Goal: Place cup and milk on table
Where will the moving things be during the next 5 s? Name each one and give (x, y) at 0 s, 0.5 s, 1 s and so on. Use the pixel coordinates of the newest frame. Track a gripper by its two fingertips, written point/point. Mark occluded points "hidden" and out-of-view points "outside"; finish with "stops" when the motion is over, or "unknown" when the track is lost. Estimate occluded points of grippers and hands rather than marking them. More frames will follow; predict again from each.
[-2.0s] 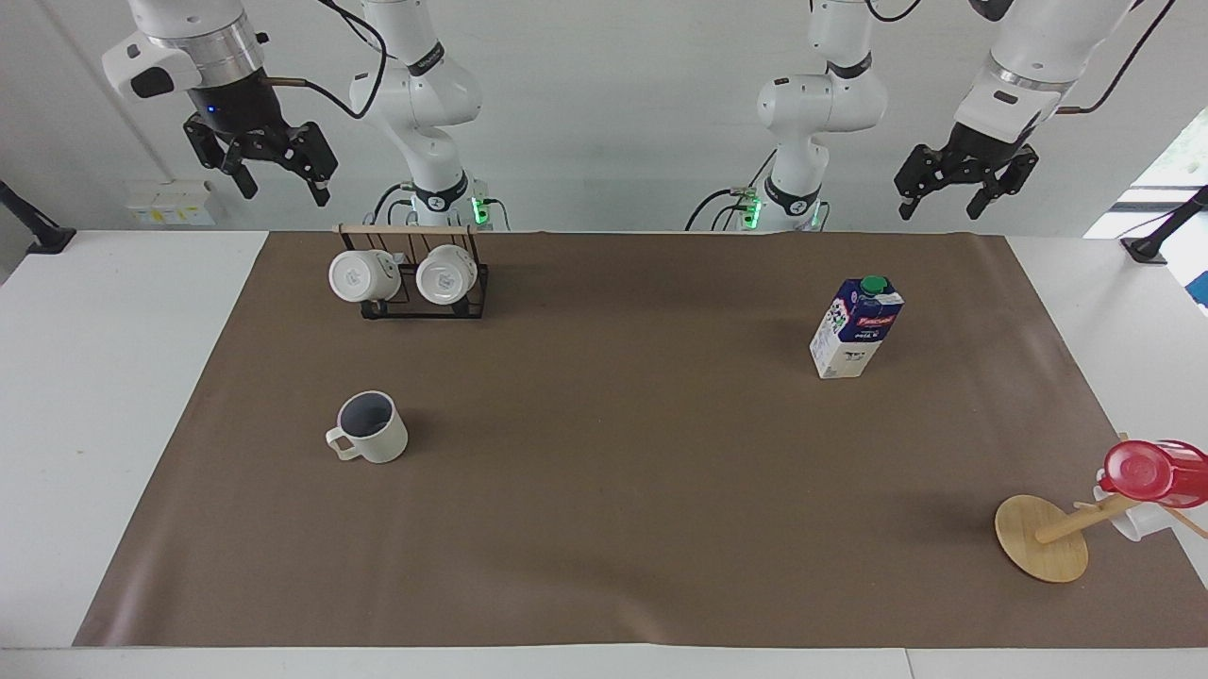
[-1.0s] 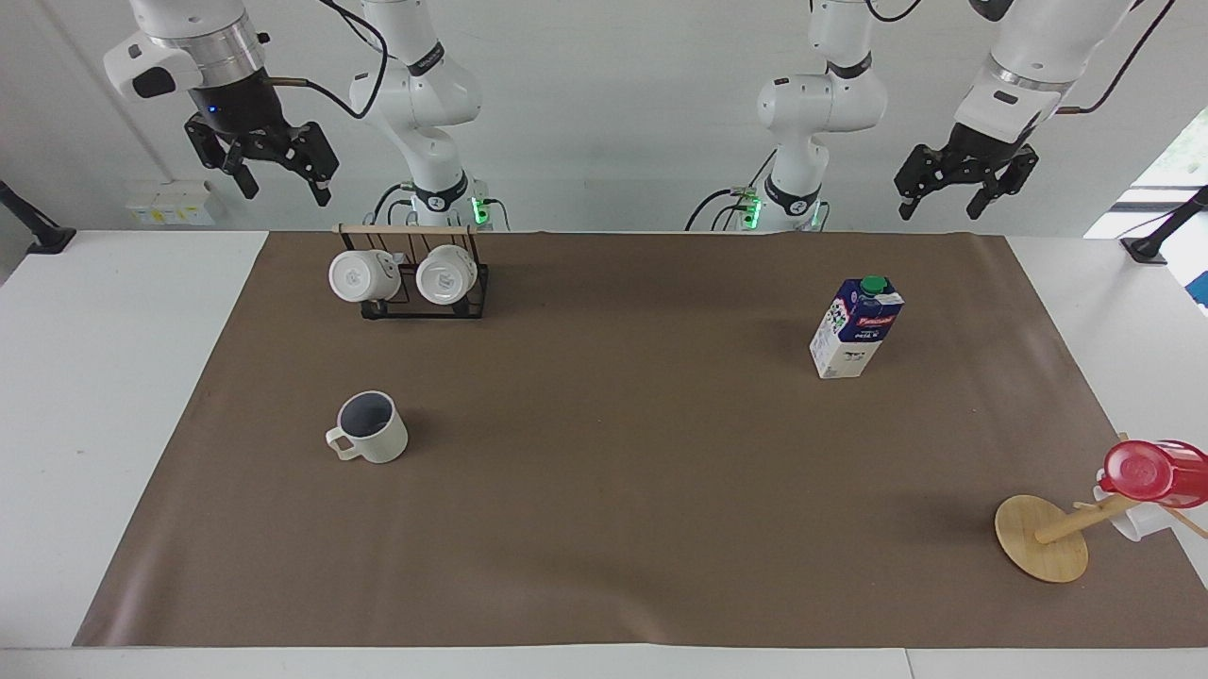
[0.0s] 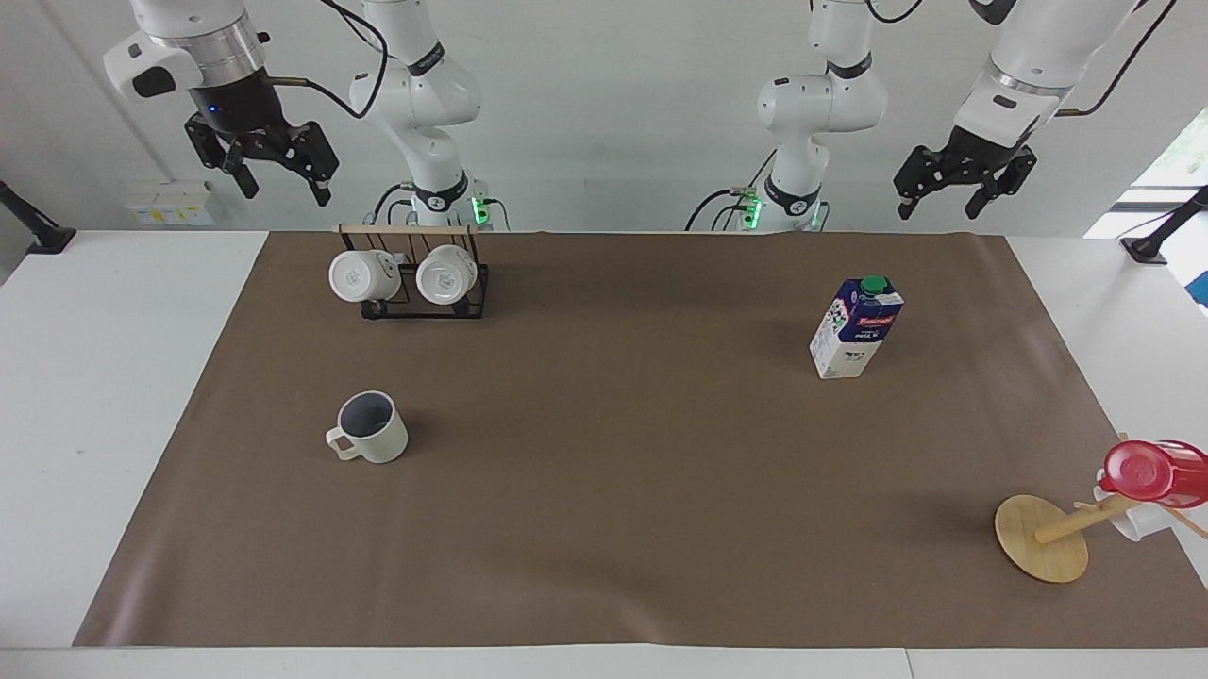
robot's left gripper: (908, 214)/(970, 213) (908, 214)/(970, 213) (908, 214)/(970, 213) (908, 214)/(970, 213) (908, 214)/(970, 213) (908, 214)/(970, 213) (902, 218)/(964, 217) (887, 246)/(946, 245) (876, 267)/(934, 267) (864, 276)/(921, 276) (856, 282)/(912, 282)
robot's right gripper: (255, 194)/(323, 201) (255, 194)/(323, 201) (257, 195)/(325, 202) (261, 204)/(328, 211) (291, 252)/(358, 258) (326, 342)/(393, 340) (352, 399)/(415, 389) (363, 420)/(422, 408) (371, 433)/(424, 422) (394, 432)/(402, 430) (394, 423)/(397, 423)

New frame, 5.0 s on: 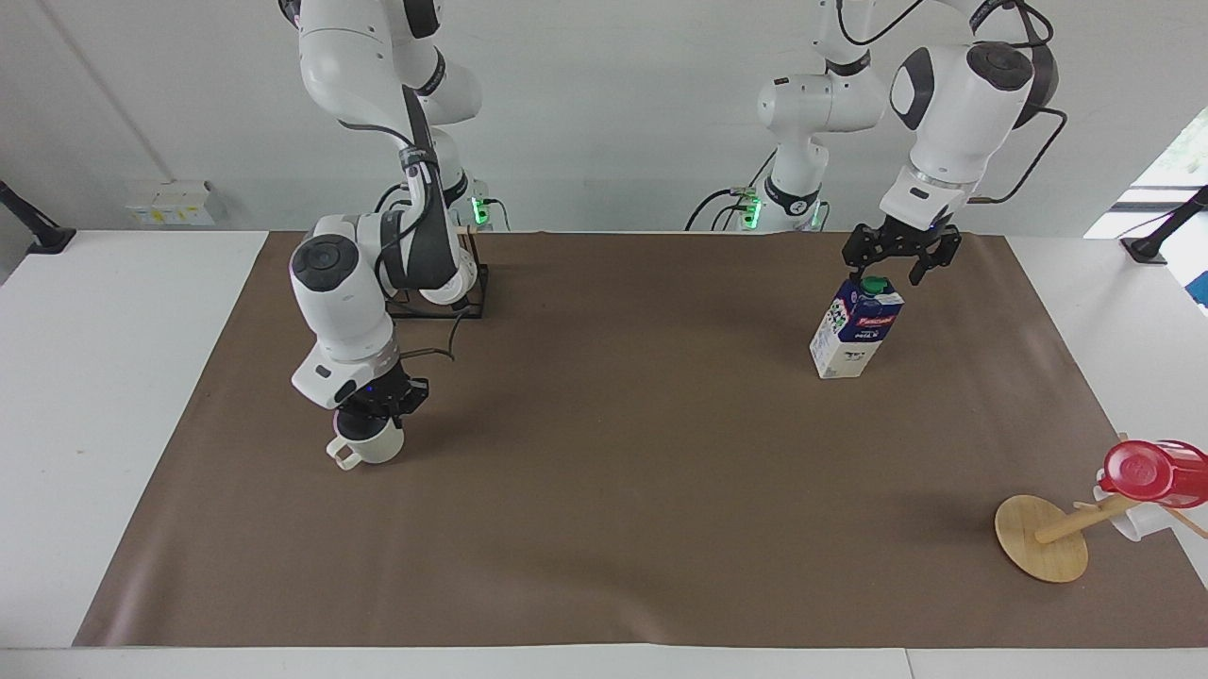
white mug with dark interior: (368, 434) (403, 401) (521, 364) (577, 368) (587, 368) stops
blue and white milk carton: (855, 328) (855, 328) (855, 328) (855, 328) (855, 328) (855, 328) (855, 328) (855, 328) (857, 330) (860, 326) (774, 321)
robot's left gripper: (856, 282)/(911, 282) (850, 284)/(904, 284) (844, 289)/(899, 289) (843, 289)/(898, 290) (842, 293)/(896, 293) (843, 293)/(898, 295) (844, 293)/(899, 296) (847, 296)/(895, 299) (855, 297)/(892, 300) (862, 288)/(897, 290) (775, 282)/(810, 282)
robot's right gripper: (394, 420)/(397, 420) (469, 386)/(471, 386) (546, 363)/(548, 364) (603, 368)/(606, 369) (610, 372)/(613, 372) (603, 372)/(618, 374) (587, 356)/(640, 361) (541, 317)/(599, 323) (423, 287)/(488, 290) (338, 243)/(407, 247) (267, 208)/(335, 216)

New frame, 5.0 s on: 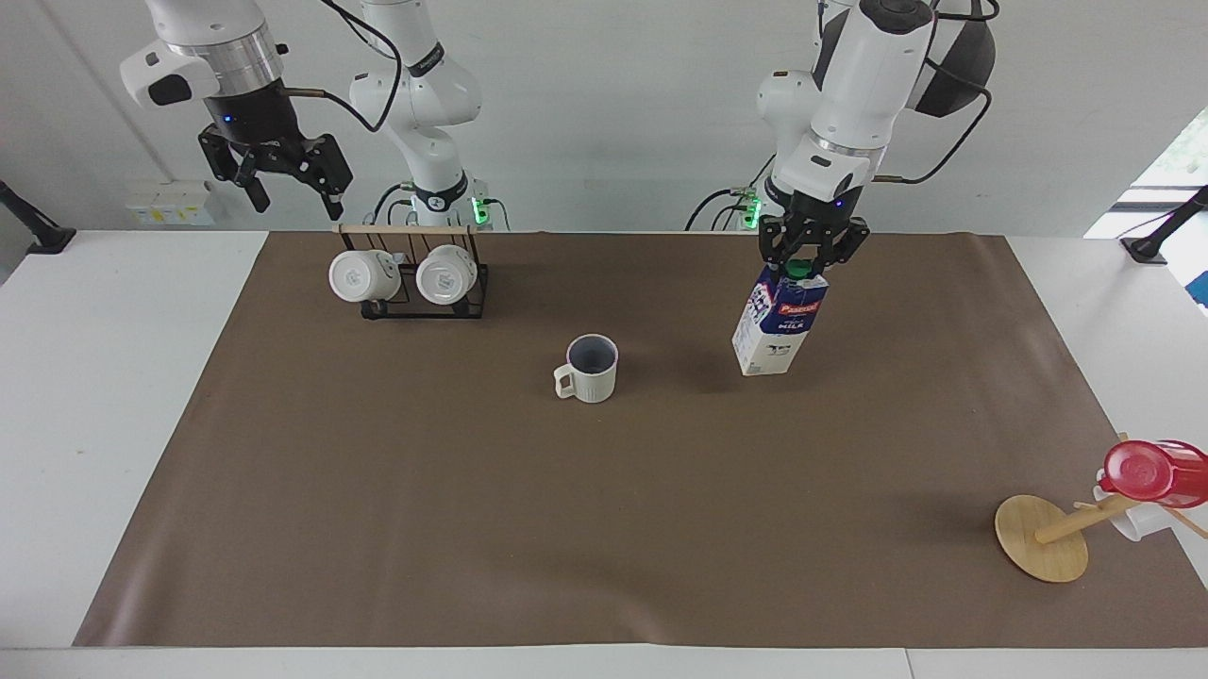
blue and white milk carton: (778, 321) (717, 332) (688, 343) (671, 350) (670, 355) (672, 359) (665, 354) (661, 345) stops
robot's left gripper: (778, 281)/(813, 281) (715, 297)/(747, 295) (679, 311)/(711, 310) (661, 318)/(693, 317) (664, 328)/(697, 326) (661, 328)/(695, 326) (651, 324)/(689, 322) (646, 322)/(695, 319) (647, 317)/(702, 314) (716, 298)/(774, 290) (856, 282)/(920, 275)
robot's right gripper: (266, 207)/(335, 215) (279, 229)/(343, 240) (266, 208)/(334, 216) stops

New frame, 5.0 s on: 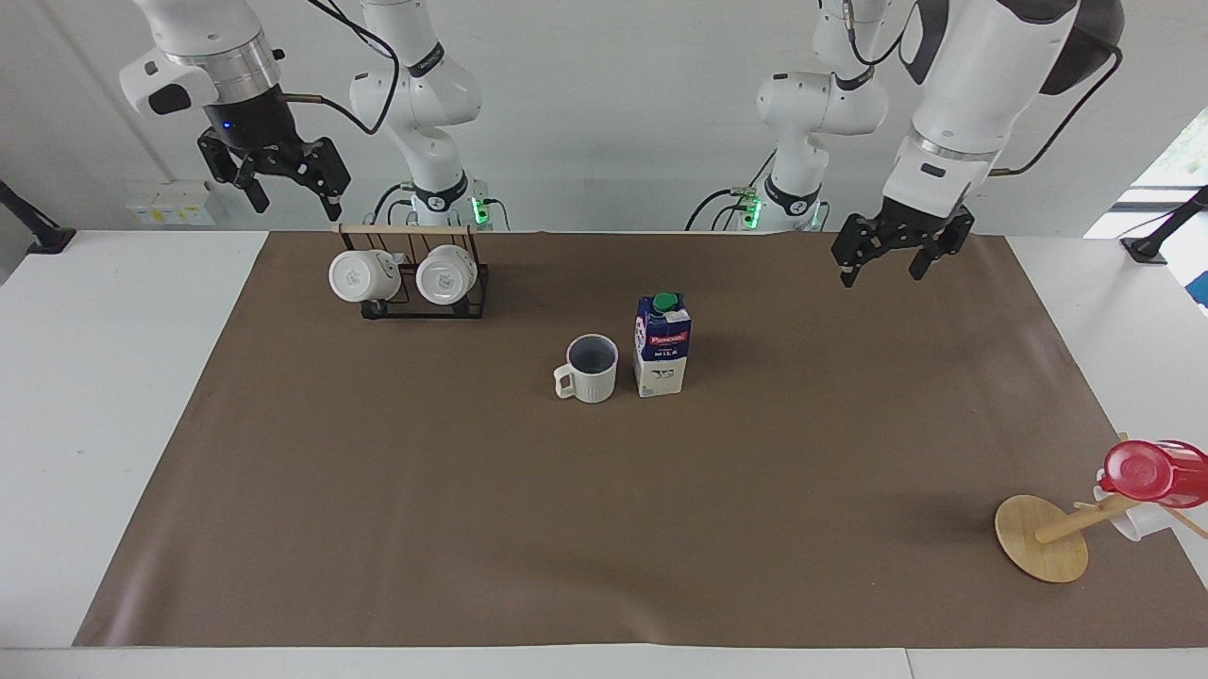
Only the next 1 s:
robot's left gripper: (850, 282)/(913, 275) (905, 255)/(970, 248) (944, 234)/(1013, 232)

